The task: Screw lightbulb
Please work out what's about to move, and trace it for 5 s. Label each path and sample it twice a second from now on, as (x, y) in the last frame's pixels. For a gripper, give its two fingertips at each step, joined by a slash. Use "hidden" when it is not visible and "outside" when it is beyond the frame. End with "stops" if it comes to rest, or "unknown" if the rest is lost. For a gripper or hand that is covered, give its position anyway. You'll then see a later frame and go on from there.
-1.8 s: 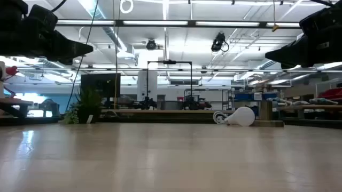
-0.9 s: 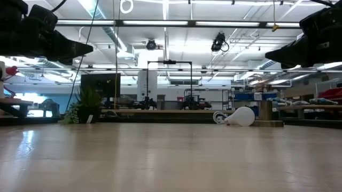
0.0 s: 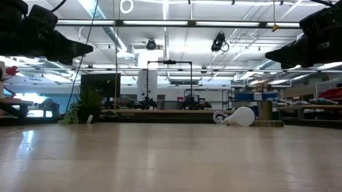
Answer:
white light bulb: (241, 117) (241, 117) (241, 117) (241, 117) (241, 117) (241, 117) (241, 117) (240, 117) (182, 116) (124, 116) (77, 116)
robot's left gripper: (92, 49)/(92, 49) (92, 49)/(92, 49) (99, 47)/(99, 47) (131, 58)/(131, 58) (186, 63)/(190, 61) (223, 85)/(227, 83) (243, 91)/(249, 90) (243, 104)/(245, 104) (241, 105)/(241, 105) (212, 102)/(212, 102) (173, 84)/(173, 84)

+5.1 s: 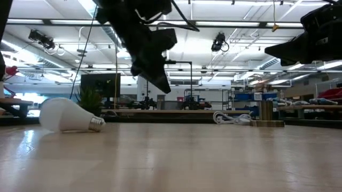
white light bulb: (68, 116) (86, 116) (176, 117) (169, 117) (137, 116) (94, 116) (70, 116) (85, 117) (152, 116) (175, 117) (149, 116)
brass lamp socket base: (267, 116) (267, 116) (267, 116) (267, 116) (267, 116) (267, 116) (264, 116) (251, 116) (245, 116) (238, 116) (223, 116)
coiled white power cord: (233, 118) (233, 118) (233, 118) (233, 118) (233, 118) (233, 118) (233, 118) (232, 118) (232, 118) (229, 118) (225, 119)
robot's left gripper: (168, 89)/(168, 89) (163, 103)/(164, 100) (174, 94)/(174, 93) (177, 94)/(177, 94) (169, 107)/(169, 107) (171, 109)/(171, 109) (170, 101)/(170, 101) (168, 96)/(168, 96) (161, 93)/(161, 93) (150, 106)/(150, 106) (150, 105)/(150, 105)
robot's right gripper: (265, 51)/(264, 51) (265, 51)/(265, 51) (264, 38)/(264, 39) (259, 42)/(259, 43) (250, 57)/(251, 57) (259, 86)/(261, 86) (265, 105)/(267, 104) (240, 93)/(241, 93) (245, 95)/(245, 95) (227, 104)/(227, 104) (192, 98)/(192, 98)

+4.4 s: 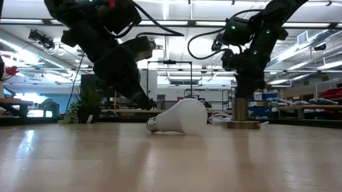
white light bulb: (181, 117) (154, 116) (128, 116) (101, 116) (105, 117) (91, 117) (95, 117) (231, 118) (255, 119) stops
brass lamp socket base: (241, 116) (226, 116) (211, 115) (196, 115) stops
coiled white power cord: (230, 118) (226, 119) (221, 119) (217, 119) (217, 119) (217, 119) (217, 119) hidden (217, 119) stops
robot's left gripper: (150, 107)/(150, 107) (150, 105)/(150, 105) (143, 92)/(143, 92) (87, 105)/(87, 105) (99, 118)/(99, 118) (69, 110)/(69, 110) (60, 92)/(60, 92) (103, 101)/(103, 101) (114, 101)/(114, 101) (118, 100)/(118, 100) (124, 100)/(124, 100)
robot's right gripper: (235, 106)/(235, 106) (196, 100)/(196, 101) (191, 59)/(191, 61) (199, 51)/(199, 58) (177, 61)/(178, 69) (179, 65)/(180, 75) (186, 56)/(183, 69) (214, 51)/(217, 75) (255, 74)/(246, 101) (254, 101)/(240, 109) (271, 134)/(243, 128)

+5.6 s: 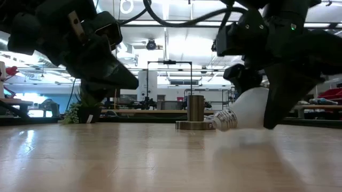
white light bulb: (250, 109) (204, 42) (200, 35) (198, 31) (196, 27) (196, 24) (197, 17) hidden hidden hidden hidden
robot's left gripper: (138, 84)/(138, 80) (168, 40)/(168, 17) (174, 51)/(177, 32) (178, 44)/(178, 22) (183, 45)/(183, 22) (183, 41)/(183, 29) (189, 28)/(189, 18) (193, 4)/outside outside outside outside
robot's right gripper: (267, 126)/(242, 121) (213, 53)/(202, 56) (209, 46)/(196, 49) (206, 41)/(193, 46) (200, 36)/(187, 42) (200, 35)/(187, 42) (216, 2)/(203, 12) outside/(233, 3) outside outside outside

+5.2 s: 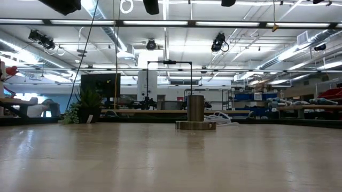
white light bulb: hidden hidden hidden (202, 4) (201, 23) (201, 23) (201, 24) (201, 24) (201, 22) (205, 4) (205, 0)
brass lamp socket base: (196, 115) (196, 115) (196, 115) (196, 115) (196, 115) (196, 115) (197, 115) (198, 115) (203, 110) (204, 62) (201, 41)
coiled white power cord: (217, 119) (217, 119) (217, 119) (217, 119) (217, 119) (217, 119) (217, 119) (218, 119) (221, 118) (234, 114) (235, 112)
robot's left gripper: outside outside outside (181, 63)/(185, 58) (183, 115)/(193, 113) (189, 106)/(200, 104) (195, 104)/(203, 102) (195, 116)/(204, 116) (199, 114)/(205, 114) (206, 62)/(209, 56) (199, 42)/(202, 35)
robot's right gripper: outside outside outside outside/(198, 6) (194, 26)/(200, 35) (194, 26)/(200, 35) (194, 26)/(200, 35) (194, 26)/(200, 35) (194, 26)/(200, 35) outside/(201, 13) outside/(201, 1)

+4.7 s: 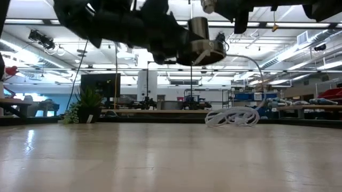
white light bulb: (207, 0) (204, 0) (198, 2) (194, 6) (194, 3) (194, 2) (193, 5) (193, 8) (193, 8) (193, 8) (190, 10)
brass lamp socket base: (200, 44) (201, 40) (197, 51) (194, 57) (197, 49) (198, 42) (195, 47) (195, 46) (196, 45) (196, 45) (195, 48)
coiled white power cord: (236, 112) (234, 112) (232, 114) (230, 115) stops
robot's left gripper: (199, 47)/(202, 40) (200, 44)/(203, 38) (192, 61)/(195, 58) (193, 59)/(196, 57) (195, 52)/(200, 48) (196, 44)/(200, 37) (193, 52)/(197, 47) stops
robot's right gripper: outside/(201, 3) outside/(198, 3) outside/(196, 6) (185, 5)/(190, 19) outside/(191, 13) outside/(191, 14) (185, 5)/(190, 19) (184, 10)/(189, 23) (185, 13)/(191, 26) (184, 12)/(189, 22) (181, 17)/(186, 24)

